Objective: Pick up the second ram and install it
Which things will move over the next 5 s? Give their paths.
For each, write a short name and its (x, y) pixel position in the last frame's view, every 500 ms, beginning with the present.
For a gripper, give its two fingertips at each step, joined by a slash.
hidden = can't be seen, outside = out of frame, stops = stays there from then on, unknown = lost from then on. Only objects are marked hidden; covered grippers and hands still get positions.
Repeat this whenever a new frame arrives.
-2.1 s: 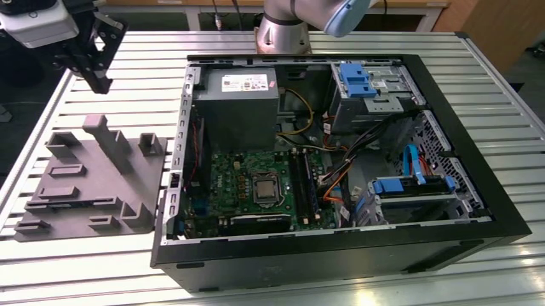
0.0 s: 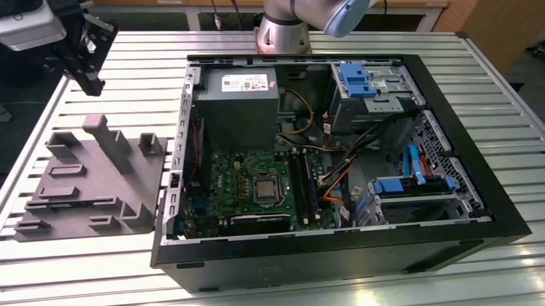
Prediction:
gripper: (95, 89)/(95, 89) (92, 90)/(92, 90) (88, 92)/(88, 92) (85, 93)/(85, 93) (82, 95)/(81, 95) (78, 96)/(78, 96) (74, 97)/(74, 97) (72, 98)/(71, 98) (69, 99)/(68, 99) (65, 101)/(65, 101) (61, 103)/(60, 103)

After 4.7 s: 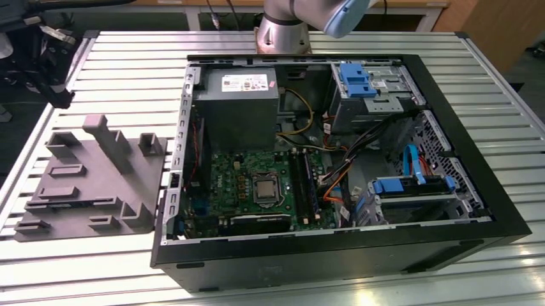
gripper: (63, 102)/(63, 102) (59, 104)/(59, 104) (56, 105)/(55, 105) (53, 107)/(53, 107) (51, 109)/(51, 109) (49, 111)/(49, 111) (47, 112)/(47, 112) (45, 113)/(45, 113) (43, 114)/(43, 114) (42, 115)/(41, 115) (39, 116)/(39, 116)

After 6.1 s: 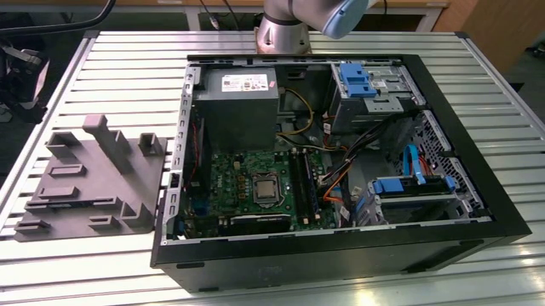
gripper: (35, 117)/(35, 117) (33, 118)/(33, 118) (32, 119)/(31, 119) (30, 121)/(30, 121) (29, 123)/(29, 123) (28, 126)/(27, 126) (27, 128)/(27, 128) (26, 129)/(26, 129) stops

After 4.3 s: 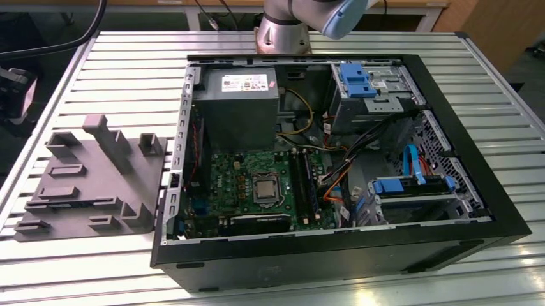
gripper: (25, 131)/(24, 131) (24, 132)/(24, 132) (23, 133)/(23, 133) (23, 134)/(22, 134) (22, 135)/(22, 135) (22, 137)/(21, 137) (21, 139)/(21, 139) (20, 141)/(20, 141) (19, 144)/(19, 144) stops

